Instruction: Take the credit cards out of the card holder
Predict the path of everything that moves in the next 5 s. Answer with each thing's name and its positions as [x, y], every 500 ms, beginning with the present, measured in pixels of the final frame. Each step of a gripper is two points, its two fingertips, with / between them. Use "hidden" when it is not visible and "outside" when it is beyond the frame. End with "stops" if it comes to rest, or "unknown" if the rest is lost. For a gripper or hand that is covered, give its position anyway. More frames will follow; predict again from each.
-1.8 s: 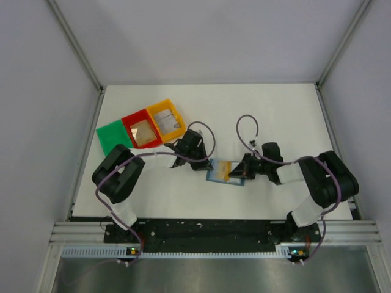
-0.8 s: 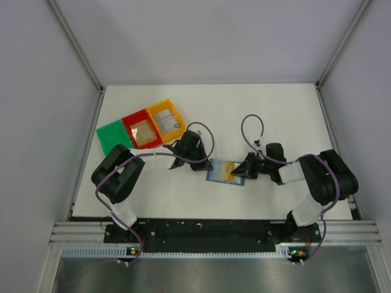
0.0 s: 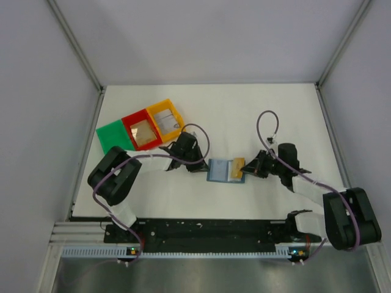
gold credit card: [238, 168] [235, 160] [233, 153] [233, 153] [196, 136] [147, 128] [141, 126] [143, 131] stops
robot's left gripper: [208, 169]/[209, 169] [213, 156]/[223, 152] [226, 155]/[231, 153] [231, 151]/[231, 151] [198, 136]/[198, 136] [139, 136]/[139, 136] [141, 128]/[141, 128] [142, 135]/[142, 135] [144, 136]/[144, 136] [139, 133]/[146, 138] [129, 109]/[147, 114]
robot's right gripper: [241, 169]/[241, 169] [239, 162]/[239, 162] [237, 155]/[237, 155] [237, 155]/[237, 155] [236, 156]/[243, 157] [236, 160]/[245, 161] [234, 162]/[242, 163] [233, 163]/[242, 165] [233, 163]/[241, 165] [233, 163]/[241, 165] [233, 161]/[244, 162]

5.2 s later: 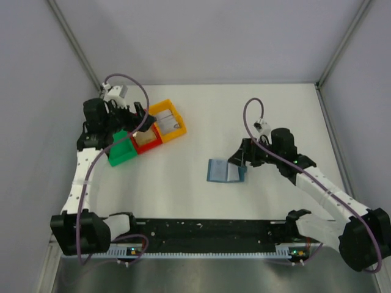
blue card holder: [227, 171] [227, 171] [227, 171] [227, 171] [225, 171] [216, 170] [218, 171] [214, 173] stops
robot's left gripper: [139, 116]/[155, 118] [174, 154]/[187, 156] [179, 163]/[191, 164] [182, 166]/[193, 167] [183, 167]/[195, 168] [179, 168]/[192, 167] [190, 171]/[200, 169] [203, 164]/[211, 160] [211, 164]/[218, 161] [220, 161]/[227, 158] [224, 165]/[231, 161]
robot's right gripper: [229, 160]/[242, 158] [217, 167]/[233, 160] [217, 171]/[232, 166] [217, 171]/[230, 166] [215, 174]/[226, 169] [210, 170]/[211, 170] [215, 169]/[215, 169] [213, 170]/[213, 170] [212, 170]/[216, 171] [226, 162]/[230, 162] [222, 170]/[223, 170]

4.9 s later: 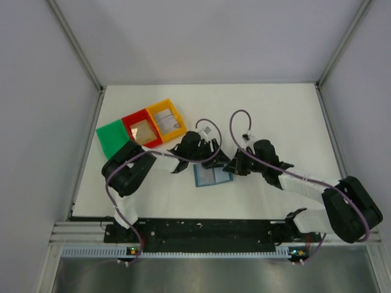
robot's left gripper: [224, 165]/[231, 161] [225, 163]/[232, 160] [215, 153]/[223, 151] [207, 168]/[210, 168] [204, 172]/[206, 172] [202, 171]/[202, 171] [204, 172]/[204, 172] [194, 170]/[195, 169] [195, 174]/[196, 174] [195, 174]/[196, 173] [195, 170]/[196, 170]
robot's right gripper: [223, 169]/[224, 169] [225, 177]/[225, 177] [224, 176]/[225, 176] [220, 170]/[220, 170] [214, 169]/[215, 170] [212, 170]/[213, 171] [208, 170]/[209, 170] stops

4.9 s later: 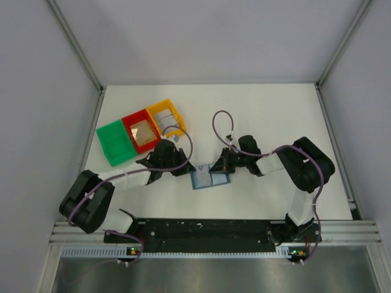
robot's right gripper: [209, 171]/[209, 171] [209, 171]/[209, 171] [209, 171]/[209, 171] [213, 172]/[213, 172] [215, 171]/[215, 172] [212, 173]/[214, 174] [212, 173]/[212, 173] [217, 172]/[217, 172] [216, 171]/[217, 172] stops

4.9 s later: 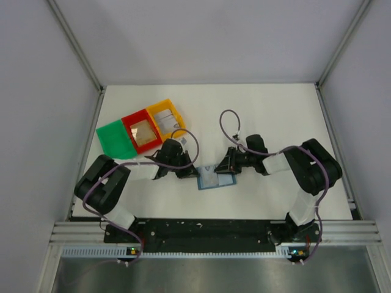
silver credit card: [210, 176] [211, 176] [212, 176] [218, 175] [221, 175] [222, 175] [225, 174] [226, 171] [225, 168] [223, 162] [216, 156]
robot's left gripper: [199, 174]/[199, 174] [201, 174]/[201, 174] [201, 174]/[201, 174] [200, 174]/[200, 174] [198, 171]/[199, 171] [213, 165]/[216, 164] [211, 170]/[213, 169] [208, 166]/[213, 165] [213, 161]/[220, 158] [219, 158]/[222, 156] [221, 155]/[221, 155]
robot's right gripper: [214, 171]/[216, 172] [215, 172]/[215, 173] [218, 172]/[218, 172] [223, 172]/[223, 172] [227, 171]/[227, 171] [227, 171]/[227, 171] [229, 171]/[229, 171] [231, 166]/[231, 166] [231, 166]/[231, 166] [229, 158]/[229, 158] [229, 156]/[230, 158]

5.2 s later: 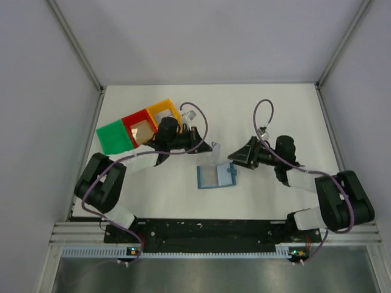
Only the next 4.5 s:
silver credit card: [213, 153] [182, 127] [170, 125] stops
robot's left gripper: [211, 148]/[211, 148] [178, 112]/[178, 112] [170, 123]/[170, 123] [169, 120]/[169, 120] [166, 122]/[171, 126] [160, 106]/[175, 113] [161, 149]/[177, 150] [160, 163]/[176, 166] [163, 171]/[179, 173] [163, 174]/[178, 172]
robot's right gripper: [228, 156]/[233, 161] [233, 158]/[244, 159] [234, 163]/[245, 164] [235, 166]/[247, 168] [235, 166]/[247, 167] [229, 171]/[243, 169] [218, 176]/[234, 169] [211, 177]/[226, 169] [204, 174]/[218, 167] [202, 181]/[213, 174]

